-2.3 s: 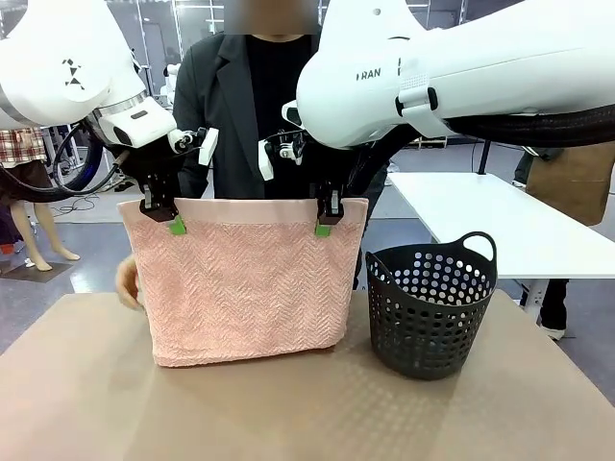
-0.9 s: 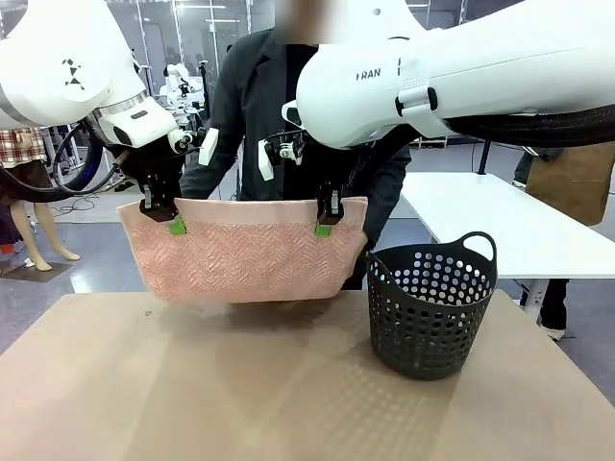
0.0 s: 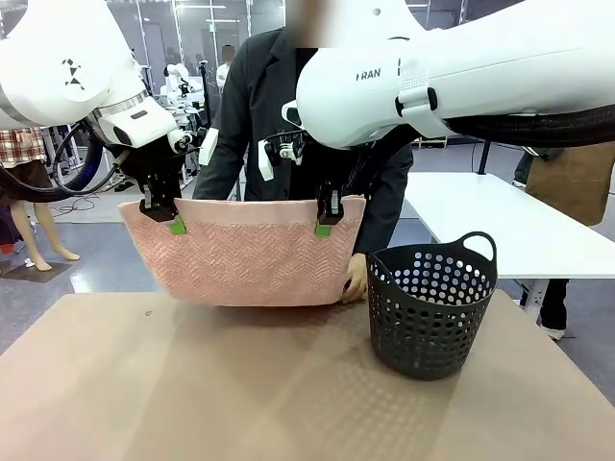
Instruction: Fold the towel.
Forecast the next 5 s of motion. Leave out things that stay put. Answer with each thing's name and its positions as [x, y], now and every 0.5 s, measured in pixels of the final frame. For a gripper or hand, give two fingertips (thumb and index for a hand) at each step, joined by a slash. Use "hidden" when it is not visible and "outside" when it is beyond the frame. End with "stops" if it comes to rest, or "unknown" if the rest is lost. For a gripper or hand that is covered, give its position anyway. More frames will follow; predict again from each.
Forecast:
pink towel: [247, 254] [247, 248] [246, 240] [246, 246] [247, 252] [248, 251] [251, 248] [250, 248] [250, 248] [252, 250] [248, 238]
hand on the left: [195, 278]/[187, 292] [165, 207]/[167, 220] [137, 182]/[135, 196] [138, 191]/[139, 206] [138, 199]/[144, 216] [138, 199]/[146, 216] [139, 200]/[148, 219] [136, 198]/[146, 217] [131, 197]/[148, 213] [136, 198]/[151, 212] [140, 205]/[149, 219]
hand on the right: [346, 282]/[344, 299] [352, 199]/[347, 213] [350, 178]/[348, 194] [353, 189]/[348, 205] [357, 200]/[348, 217] [357, 202]/[349, 220] [357, 202]/[349, 221] [356, 201]/[349, 219] [357, 200]/[352, 217] [358, 200]/[353, 217] [346, 201]/[342, 218]
robot's left gripper: [181, 231]/[182, 230] [181, 231]/[182, 230] [181, 231]/[182, 230] [181, 231]/[182, 230] [181, 231]/[182, 230] [181, 231]/[182, 230] [174, 239]/[185, 214] [173, 236]/[186, 207] [167, 214]/[179, 184] [107, 185]/[115, 158] outside
robot's right gripper: [320, 233]/[321, 234] [320, 233]/[321, 234] [320, 233]/[321, 234] [320, 233]/[320, 234] [320, 233]/[320, 234] [320, 233]/[321, 234] [319, 222]/[322, 242] [318, 219]/[320, 238] [324, 181]/[326, 212] [376, 159]/[376, 187] [485, 194]/[478, 217]

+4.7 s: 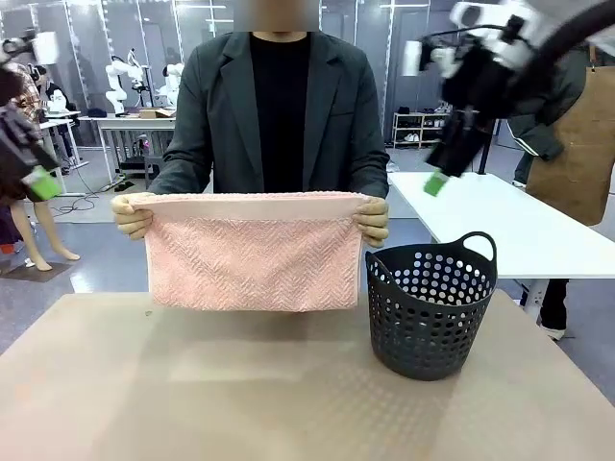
pink towel: [253, 251] [244, 230] [234, 340] [243, 337] [284, 332] [286, 336] [273, 351] [268, 376] stops
black perforated basket: [429, 307] [429, 307] [429, 307] [429, 307] [429, 307] [429, 307] [429, 307] [429, 307] [429, 307] [425, 298] [406, 253]
hand on the left: [140, 199]/[152, 213] [139, 208]/[147, 223] [158, 320]/[136, 337] [198, 303]/[183, 306] [298, 283]/[304, 281] [304, 287]/[301, 307] [230, 272]/[230, 282] [185, 283]/[179, 292] [209, 295]/[202, 307] [241, 295]/[234, 307] [304, 287]/[295, 296]
hand on the right: [358, 201]/[353, 217] [337, 201]/[334, 219] [319, 320]/[337, 340] [309, 310]/[327, 320] [315, 304]/[331, 323] [317, 311]/[331, 325] [310, 331]/[324, 342] [318, 341]/[330, 352] [354, 279]/[361, 287] [400, 237]/[412, 243] [420, 220]/[430, 227]
robot's left gripper: [59, 193]/[62, 167] outside outside stops
robot's right gripper: [425, 166]/[423, 191] [509, 216]/[495, 237] [530, 239]/[505, 255] stops

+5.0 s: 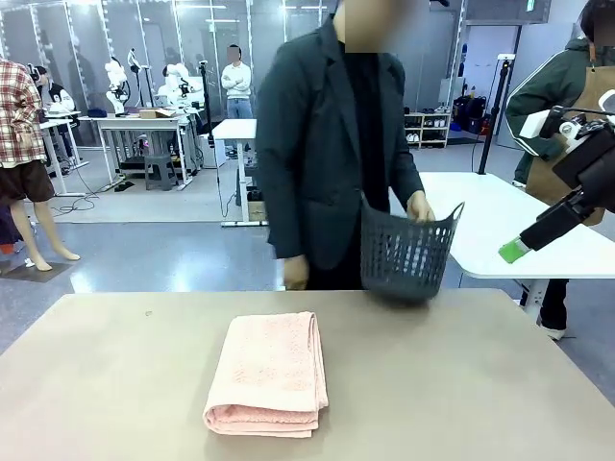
black perforated basket: [406, 253] [444, 205] [468, 178] stops
hand on the left: [304, 287]/[295, 296] [370, 272]/[358, 281] [391, 262]/[377, 270] [367, 257]/[352, 262] [376, 254]/[362, 258] [388, 254]/[374, 258] [363, 259]/[350, 264] [339, 267]/[327, 271] [327, 271]/[315, 275] [328, 269]/[315, 273] [331, 265]/[318, 270]
hand on the right: [420, 220]/[430, 227] [431, 182]/[435, 195] [440, 159]/[439, 176] [433, 172]/[434, 183] [415, 194]/[426, 193] [415, 193]/[426, 193] [407, 209]/[414, 212] [392, 227]/[398, 230] [379, 235]/[383, 238] [369, 229]/[373, 232] [361, 224]/[364, 227]
robot's left gripper: outside outside outside [53, 240]/[41, 244] [128, 276]/[111, 293] [179, 306]/[157, 327] [193, 313]/[170, 336] [192, 313]/[169, 335] [202, 322]/[179, 345] [220, 330]/[196, 355] [236, 333]/[214, 360]

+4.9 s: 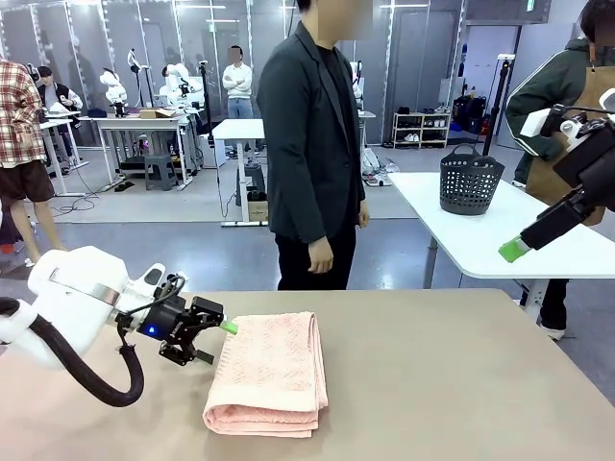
pink towel: [268, 376] [270, 375] [272, 375] [273, 374] [274, 374] [274, 374] [241, 372] [186, 369] [131, 366] [101, 361] [90, 356]
hand on the left: [329, 267]/[315, 272] [342, 259]/[329, 264] [356, 251]/[343, 256] [362, 253]/[348, 258] [366, 256]/[351, 262] stops
robot's left gripper: [235, 332]/[212, 359] [244, 339]/[224, 367] [251, 352]/[246, 360] [249, 355]/[249, 356] [251, 353]/[248, 358] [252, 352]/[248, 357] [251, 352]/[248, 357] [211, 336]/[208, 341] [131, 339]/[127, 344] [76, 331]/[72, 336] [78, 324]/[63, 340]

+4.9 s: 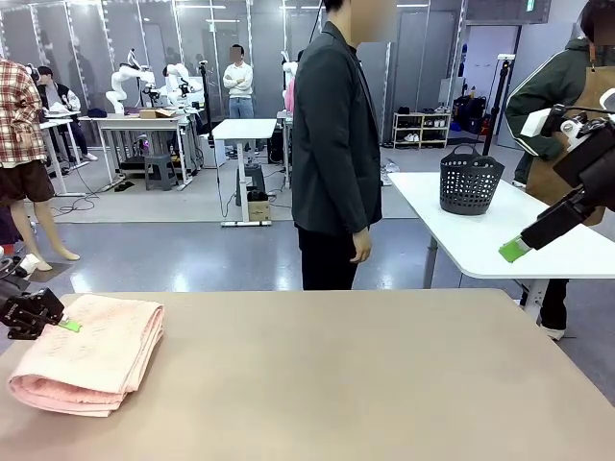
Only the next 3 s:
hand on the left: [367, 256]/[352, 261] [367, 255]/[352, 261] [367, 255]/[352, 260] [367, 253]/[352, 258] [366, 250]/[350, 255] [359, 248]/[344, 252] [349, 246]/[334, 251]
robot's left gripper: [78, 326]/[67, 340] [74, 320]/[58, 336] [60, 303]/[34, 327] [55, 297]/[29, 320] stops

